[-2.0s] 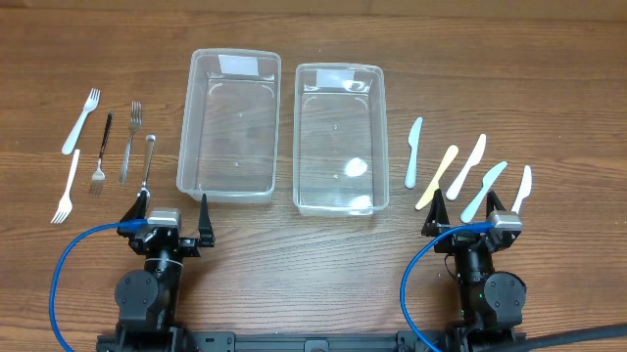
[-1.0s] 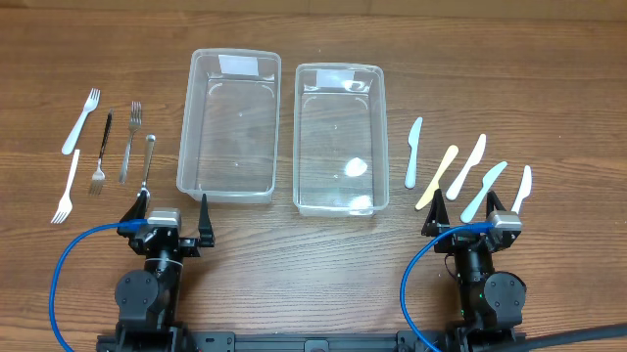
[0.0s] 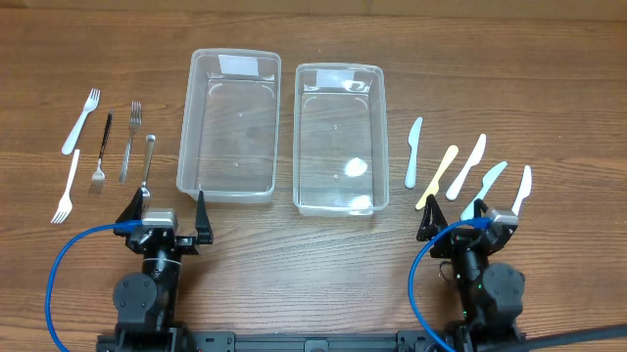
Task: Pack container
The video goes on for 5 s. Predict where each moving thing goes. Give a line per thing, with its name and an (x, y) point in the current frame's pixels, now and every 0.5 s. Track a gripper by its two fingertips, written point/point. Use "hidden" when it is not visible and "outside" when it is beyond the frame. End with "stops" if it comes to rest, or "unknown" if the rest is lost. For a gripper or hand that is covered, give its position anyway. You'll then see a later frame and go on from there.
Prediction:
light blue plastic knife: (413, 153) (413, 153) (413, 153) (413, 153) (413, 153) (417, 153) (398, 151) (347, 143) (342, 158) stops
robot's left gripper: (143, 191)/(199, 193) (117, 189)/(179, 182) (119, 165)/(181, 158) stops
robot's right gripper: (431, 197)/(476, 201) (430, 143)/(482, 151) (411, 141)/(457, 146) (401, 144)/(443, 147) (401, 151)/(439, 154) (419, 153)/(422, 153) (427, 109)/(430, 109) (341, 136)/(344, 136) (373, 67)/(411, 73) (441, 133)/(474, 150) (430, 148)/(463, 165)

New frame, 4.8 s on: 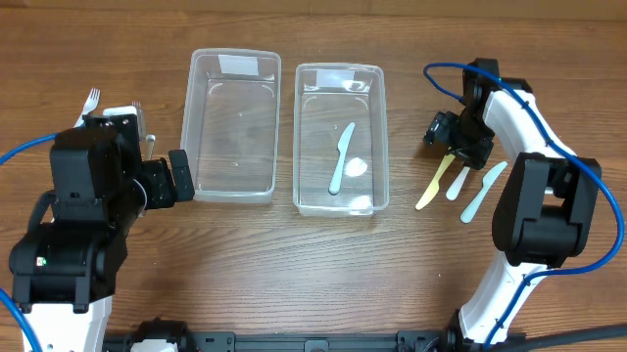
yellow plastic knife: (437, 178) (437, 178) (437, 178) (437, 179) (386, 166) (353, 160) stops
robot's right gripper: (433, 146)/(466, 163) (428, 146)/(463, 163) (441, 155)/(456, 162) (446, 158)/(451, 160) (382, 88)/(388, 88) (340, 149)/(355, 148) (488, 70)/(533, 104) (447, 168)/(482, 196) (441, 171)/(477, 197) (439, 178)/(472, 198) (452, 186)/(459, 190)

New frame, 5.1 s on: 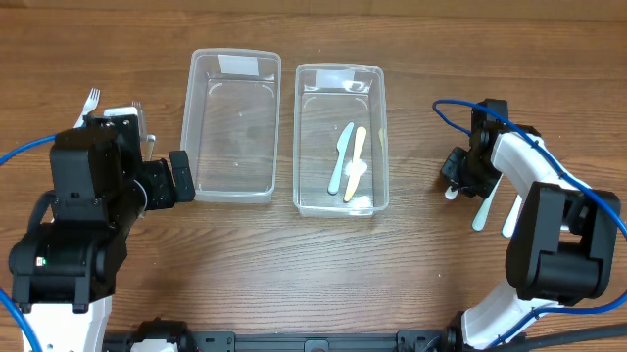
white plastic knife: (466, 166) (436, 98) (364, 132) (321, 153) stops
pale teal plastic knife: (490, 196) (490, 196) (490, 196) (490, 196) (490, 196) (490, 196) (488, 195) (485, 194) (468, 169) (435, 128) (397, 82)
robot's right gripper: (452, 186)/(458, 189) (426, 128)/(433, 130) (327, 169)/(336, 167) (417, 110)/(459, 125) (471, 179)/(511, 209) (459, 195)/(496, 223) (459, 208)/(489, 229) (470, 214)/(480, 222) (464, 211)/(469, 214) (378, 123)/(378, 123) (415, 112)/(432, 115)

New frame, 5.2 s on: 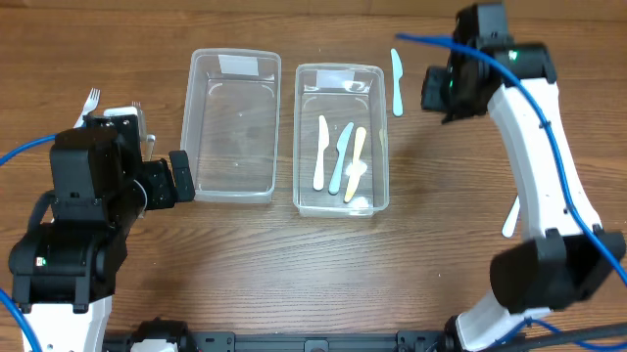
pale teal plastic knife: (397, 82) (397, 82) (397, 82) (397, 82) (397, 82) (398, 83) (401, 80) (414, 56) (343, 88) (341, 133) (328, 143)
robot's right gripper: (425, 98)/(444, 102) (414, 75)/(445, 77) (396, 92)/(428, 92) (386, 97)/(417, 96) (387, 102)/(418, 100) (400, 104)/(409, 103) (401, 103)/(408, 103) (412, 86)/(418, 86) (340, 114)/(347, 113) (336, 152)/(358, 149) (416, 77)/(472, 90)

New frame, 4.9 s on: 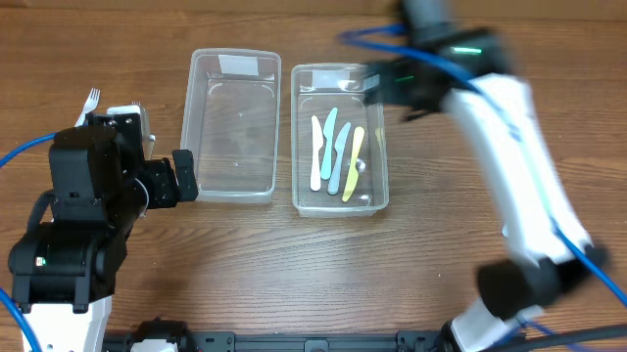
pale blue plastic knife: (518, 200) (518, 200) (518, 200) (518, 200) (515, 199) (512, 198) (454, 163) (396, 128) (346, 130) (347, 154) (348, 158)
robot's left gripper: (127, 162)/(188, 157) (128, 162)/(189, 157) (128, 167)/(189, 162) (128, 168)/(189, 163) (128, 168)/(189, 163) (128, 168)/(189, 163) (128, 168)/(189, 163) (128, 168)/(189, 163) (128, 169)/(189, 163) (114, 175)/(178, 169) (86, 162)/(153, 152)
robot's right gripper: (365, 95)/(418, 98) (519, 148)/(571, 183) (498, 188)/(535, 221) (487, 195)/(521, 225) (492, 201)/(513, 221) (497, 209)/(505, 217) (499, 206)/(503, 210) (450, 128)/(456, 130) (344, 154)/(350, 153) (347, 89)/(401, 84) (541, 111)/(594, 146)

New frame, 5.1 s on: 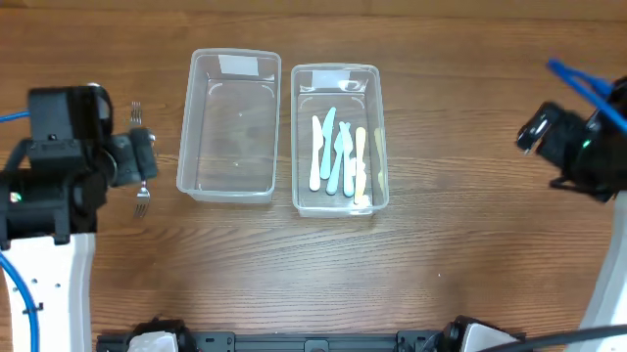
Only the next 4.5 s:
silver metal fork: (146, 177) (146, 177) (146, 177) (146, 177) (150, 155) (149, 119) (200, 114) (208, 137) (213, 152) (213, 152)
robot's left gripper: (72, 163)/(138, 150) (102, 156)/(150, 148) (128, 180)/(171, 173) (139, 184)/(170, 180) (154, 182)/(155, 182) (142, 140)/(142, 139) (224, 120)/(225, 120) (213, 122)/(238, 126) (73, 75)/(131, 72) (103, 111)/(146, 108)
robot's right gripper: (521, 133)/(572, 166) (476, 175)/(524, 201) stops

